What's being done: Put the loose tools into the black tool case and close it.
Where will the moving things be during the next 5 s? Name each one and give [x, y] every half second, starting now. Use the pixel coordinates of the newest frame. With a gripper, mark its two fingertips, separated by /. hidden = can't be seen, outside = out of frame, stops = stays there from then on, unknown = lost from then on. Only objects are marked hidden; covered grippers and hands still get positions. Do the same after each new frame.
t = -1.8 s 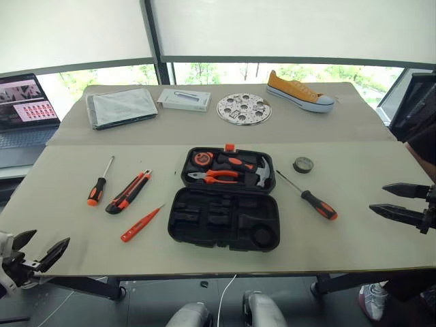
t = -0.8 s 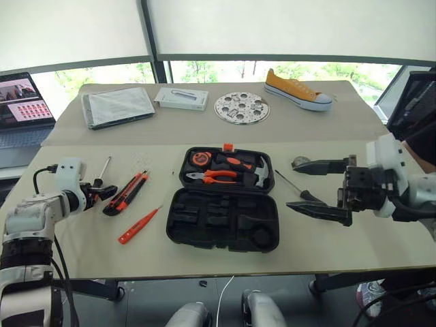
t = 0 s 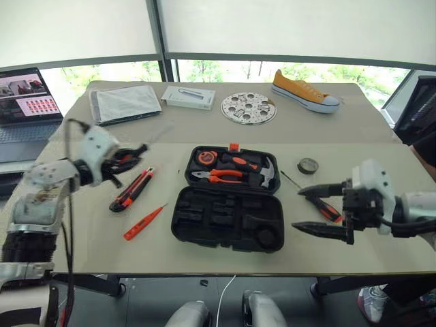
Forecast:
black and orange screwdriver: [140, 150] [182, 176] [216, 196] [215, 197] [215, 197] [216, 197] [214, 198] [212, 198] [209, 199] stops
black and orange screwdriver: [312, 199] [312, 199] [312, 199] [312, 199] [312, 199] [312, 199] [312, 199] [313, 187] [315, 173] [277, 172] [257, 188]
orange and black utility knife: [131, 191] hidden hidden hidden hidden hidden [130, 191] [128, 193] [125, 194] stops
roll of black tape: [307, 166] [307, 166] [307, 166] [307, 166] [307, 166] [307, 166] [307, 166] [304, 165] [301, 164] stops
left gripper: [135, 151]/[141, 159] [173, 174]/[175, 181] [204, 191]/[204, 199] [208, 189]/[208, 194] [212, 190]/[212, 194] [216, 194]/[215, 198] [216, 173]/[214, 183] [206, 173]/[207, 191] [195, 180]/[199, 206] [178, 189]/[180, 220] [175, 187]/[178, 219]
right gripper: [297, 193]/[291, 224] [299, 195]/[291, 227] [298, 198]/[290, 229] [298, 196]/[288, 227] [297, 194]/[286, 225] [297, 194]/[286, 224] [337, 198]/[318, 219] [342, 190]/[324, 206] [335, 178]/[322, 191] [292, 175]/[286, 185] [272, 186]/[268, 200]

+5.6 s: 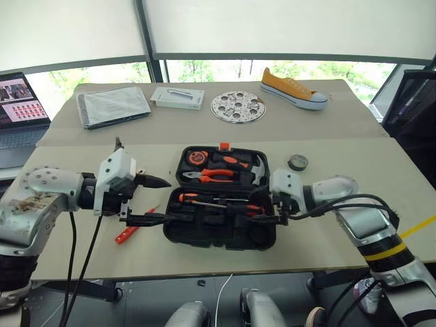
orange voltage tester pen: [135, 227] [135, 227] [135, 227] [135, 227] [135, 227] [140, 223] [137, 220] [134, 217] [181, 203] [200, 210] [200, 212]
left gripper: [172, 185]/[176, 218] [173, 183]/[177, 216] [174, 183]/[177, 216] [174, 182]/[178, 214] [142, 187]/[155, 213] [85, 234]/[109, 251] [106, 226]/[121, 238] [127, 218]/[134, 225] [170, 200]/[171, 210] [188, 203]/[187, 215] [189, 205]/[188, 216]
right gripper: [249, 198]/[247, 219] [231, 193]/[230, 206] [218, 200]/[218, 205] [219, 203]/[220, 207] [228, 178]/[225, 187] [250, 178]/[250, 214] [252, 187]/[251, 224] [253, 196]/[251, 234] [258, 208]/[259, 249] [262, 206]/[259, 247] [261, 201]/[255, 240]

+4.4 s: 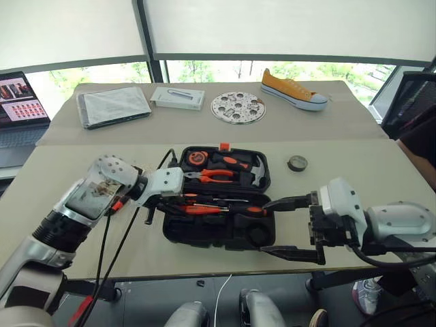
left gripper: [188, 203]/[187, 215] [190, 205]/[188, 216] [187, 204]/[186, 216] [189, 198]/[187, 218] [194, 189]/[191, 215] [199, 188]/[197, 201] [197, 205]/[196, 209] [196, 206]/[195, 210] [156, 195]/[163, 205] [101, 193]/[122, 209] [103, 192]/[125, 206]
right gripper: [262, 207]/[260, 249] [262, 201]/[256, 240] [258, 200]/[253, 240] [257, 200]/[251, 239] [256, 200]/[250, 239] [255, 200]/[249, 239] [255, 200]/[249, 239] [256, 201]/[250, 238] [254, 184]/[247, 220] [244, 176]/[240, 211] [239, 186]/[236, 223]

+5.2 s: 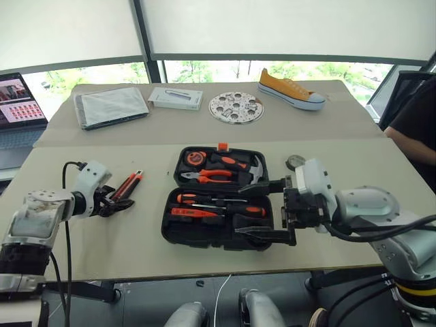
orange and black utility knife: [122, 193] [152, 180] [199, 225] [202, 228] [206, 230] [208, 231] [210, 232] [209, 232] stops
roll of black tape: [298, 163] [298, 163] [298, 163] [298, 163] [298, 163] [298, 163] [298, 163] [298, 163] [294, 162] [293, 162] [289, 166]
left gripper: [116, 189]/[135, 202] [148, 178]/[156, 191] [190, 218]/[189, 239] [192, 219]/[191, 233] [195, 219]/[193, 228] [196, 220]/[195, 224] [199, 224]/[198, 228] [197, 215]/[193, 223] [196, 178]/[198, 206] [197, 171]/[200, 203] [196, 180]/[197, 214]
right gripper: [238, 191]/[234, 230] [251, 200]/[248, 236] [257, 209]/[251, 247] [257, 206]/[249, 243] [257, 203]/[248, 239] [257, 202]/[247, 236] [257, 202]/[248, 238] [279, 197]/[268, 228] [301, 165]/[285, 185] [295, 158]/[286, 172] [285, 164]/[280, 173]

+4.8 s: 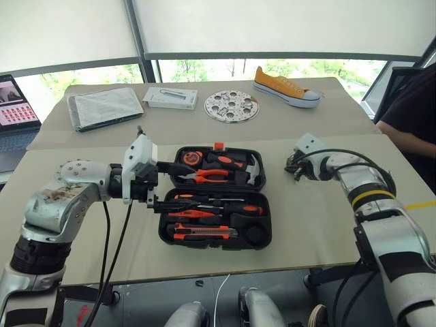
black and orange screwdriver: [206, 199] [206, 199] [206, 199] [206, 199] [206, 199] [206, 199] [212, 216] [213, 218] [211, 218] [210, 219] [210, 193]
black and orange screwdriver: [236, 209] [236, 209] [236, 209] [236, 209] [236, 209] [236, 209] [245, 225] [245, 226] [244, 226] [243, 226] [241, 199]
orange voltage tester pen: [196, 213] [196, 213] [196, 213] [196, 213] [196, 213] [196, 213] [202, 233] [203, 235] [202, 235] [200, 236] [202, 209]
orange and black utility knife: [206, 232] [206, 232] [206, 232] [206, 232] [206, 232] [206, 232] [216, 254] [217, 256] [216, 256] [215, 256] [216, 226]
roll of black tape: [296, 162] [280, 172] [259, 227] [260, 233] [260, 234] [258, 233] [272, 251] [273, 252] [272, 251] [271, 250] [266, 220]
black tool case: [221, 200] [221, 200] [221, 200] [221, 200] [221, 200] [221, 200] [228, 217] [229, 218] [228, 218] [226, 217] [225, 184]
left gripper: [197, 171]/[201, 203] [194, 193]/[192, 232] [199, 206]/[191, 245] [203, 202]/[197, 240] [166, 192]/[172, 216] [168, 200]/[167, 204] [171, 222]/[170, 226] [146, 193]/[155, 203] [158, 187]/[163, 195] [169, 182]/[171, 187] [175, 154]/[175, 158]
right gripper: [290, 158]/[285, 168] [278, 172]/[273, 179] [256, 232]/[251, 243] [253, 233]/[262, 270] [281, 196]/[278, 210] [279, 209]/[279, 213] [284, 223]/[284, 227] [302, 198]/[294, 211] [288, 189]/[283, 199] [274, 180]/[272, 186] [269, 150]/[269, 154]

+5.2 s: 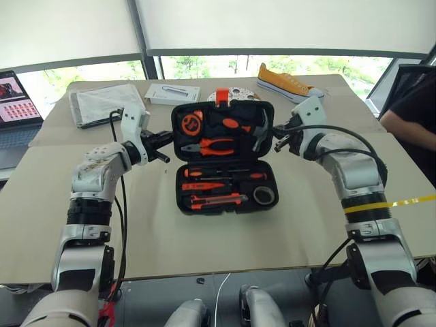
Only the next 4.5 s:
black tool case: [225, 156] [228, 173] [230, 192] [232, 193] [236, 187] [236, 186] [235, 189] [233, 189] [232, 187] [231, 186]
left gripper: [174, 134]/[174, 138] [176, 155]/[177, 159] [139, 187]/[154, 207] [174, 163]/[175, 167] [186, 172]/[185, 175] [201, 168]/[200, 172] [231, 190]/[230, 194] stops
right gripper: [272, 129]/[272, 133] [279, 155]/[278, 159] [299, 209]/[291, 239] [271, 228]/[269, 233] [273, 203]/[272, 207] [277, 218]/[277, 221] [259, 216]/[258, 219] [246, 212]/[245, 215] [245, 201]/[245, 204] [244, 189]/[244, 193]

